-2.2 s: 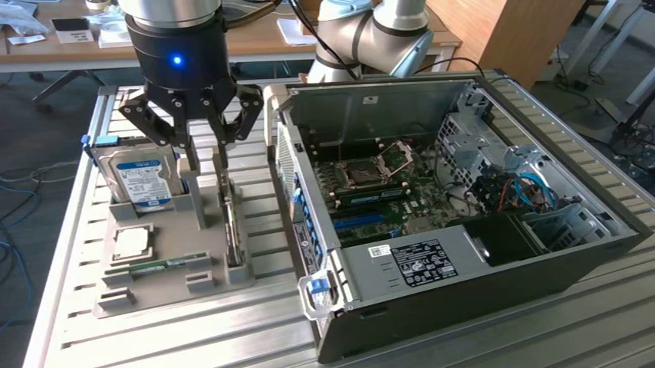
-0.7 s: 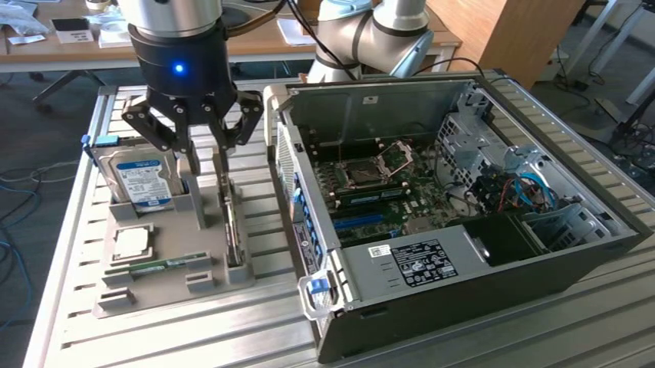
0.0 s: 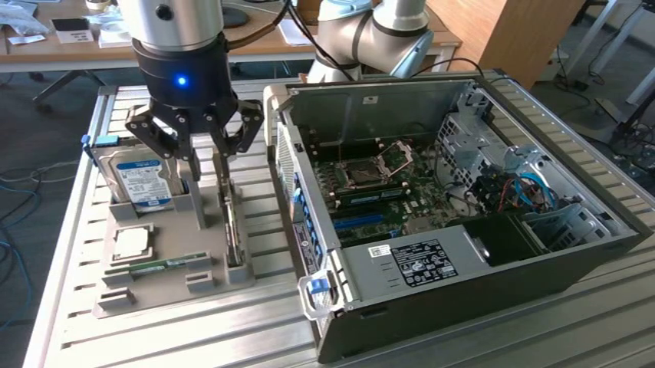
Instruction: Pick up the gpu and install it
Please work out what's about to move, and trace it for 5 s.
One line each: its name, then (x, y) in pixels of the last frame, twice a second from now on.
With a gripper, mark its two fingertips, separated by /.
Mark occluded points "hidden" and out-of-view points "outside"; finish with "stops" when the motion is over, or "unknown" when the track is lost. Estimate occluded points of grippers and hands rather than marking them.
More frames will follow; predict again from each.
gripper: (226, 174)/(200, 176) (226, 174)/(200, 176) (227, 176)/(200, 178) (227, 177)/(200, 179) (227, 180)/(201, 182) (228, 182)/(202, 184) (228, 185)/(202, 187) (230, 188)/(204, 191) (232, 189)/(207, 192) stops

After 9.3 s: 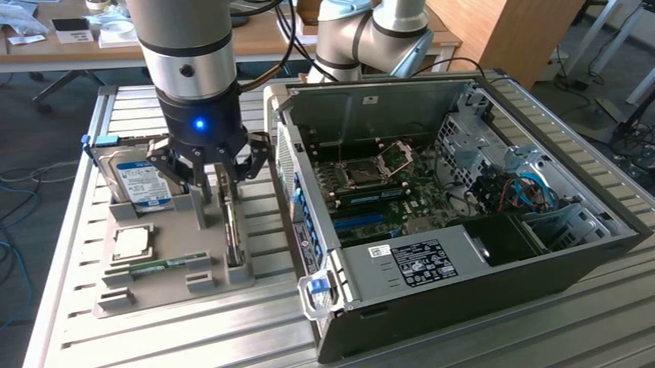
gripper: (235, 196)/(211, 198) (235, 196)/(211, 199) (236, 197)/(211, 199) (236, 198)/(212, 201) (237, 198)/(213, 201) (237, 198)/(213, 201) (238, 199)/(214, 201) (238, 202)/(214, 204) (238, 204)/(215, 207) (239, 208)/(216, 210) (239, 210)/(216, 213)

